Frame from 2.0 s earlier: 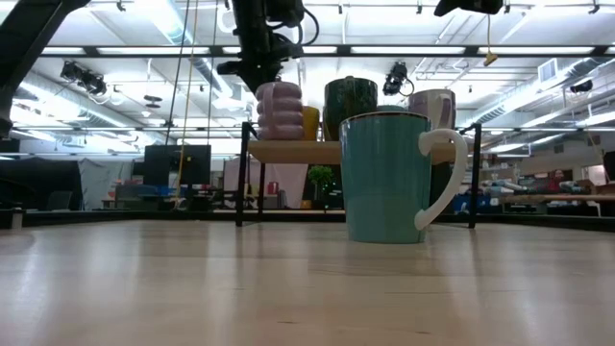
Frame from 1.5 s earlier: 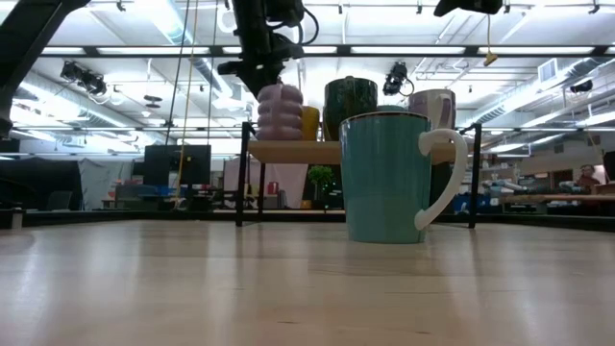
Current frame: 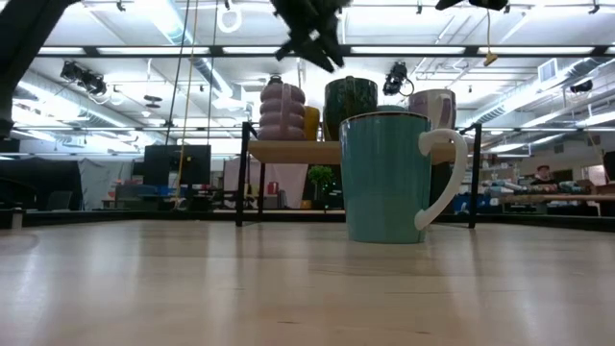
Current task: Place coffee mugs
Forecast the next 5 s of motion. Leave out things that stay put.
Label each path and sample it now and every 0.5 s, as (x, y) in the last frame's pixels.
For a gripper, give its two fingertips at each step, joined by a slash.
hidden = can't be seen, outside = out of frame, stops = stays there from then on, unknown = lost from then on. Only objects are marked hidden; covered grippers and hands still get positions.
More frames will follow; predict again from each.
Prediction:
dark green glazed mug: (351, 110) (351, 110) (351, 110) (351, 110) (350, 110) (343, 110) (336, 110) stops
robot's left gripper: (331, 71)/(339, 65) (329, 83)/(338, 79) (326, 78)/(335, 74) (299, 44)/(306, 40) (275, 16)/(282, 12) (273, 12)/(279, 8) (274, 10)/(280, 5) outside outside outside outside
robot's right gripper: outside/(437, 10) outside/(435, 9) (401, 38)/(403, 43) (387, 87)/(386, 85) (383, 107)/(382, 103) (368, 104)/(367, 100) (363, 101)/(363, 98) (373, 43)/(373, 46) (418, 42)/(410, 48) (426, 62)/(407, 73) (423, 139)/(404, 146)

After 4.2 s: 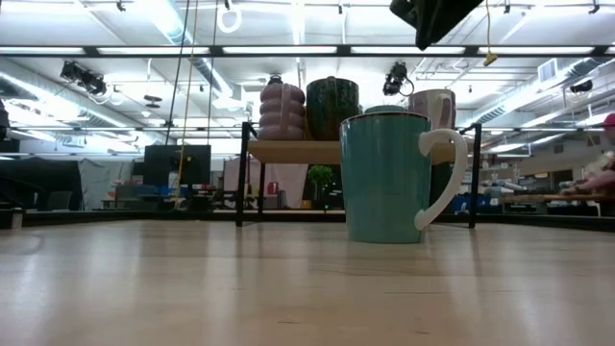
teal mug with white handle: (392, 177) (393, 177) (395, 172) (402, 147) (403, 123) (397, 102) (391, 98) (387, 106) stops
robot's right gripper: (430, 42)/(419, 48) (428, 95)/(406, 109) (420, 152)/(406, 157) (407, 153)/(405, 155) (391, 86)/(391, 88) (388, 71)/(388, 73) (389, 81)/(390, 82) (384, 89)/(384, 90) (380, 95)/(381, 97) (380, 96)/(382, 99) (374, 53)/(377, 57)

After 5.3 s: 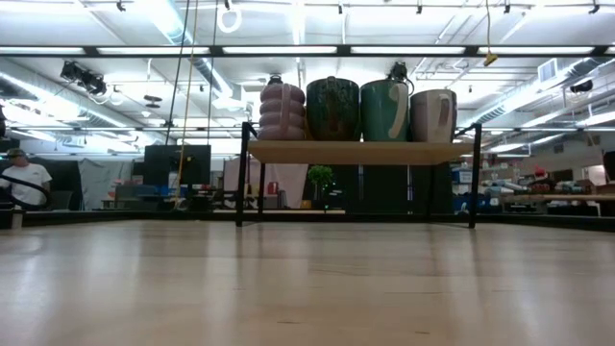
robot's left gripper: outside outside (213, 3)/outside (194, 40)/(194, 27) (183, 55)/(183, 53) (163, 69)/(162, 67) (163, 76)/(162, 74) stops
robot's right gripper: outside/(383, 6) outside outside (439, 18)/(436, 41) (460, 54)/(456, 75) (465, 55)/(463, 71) stops

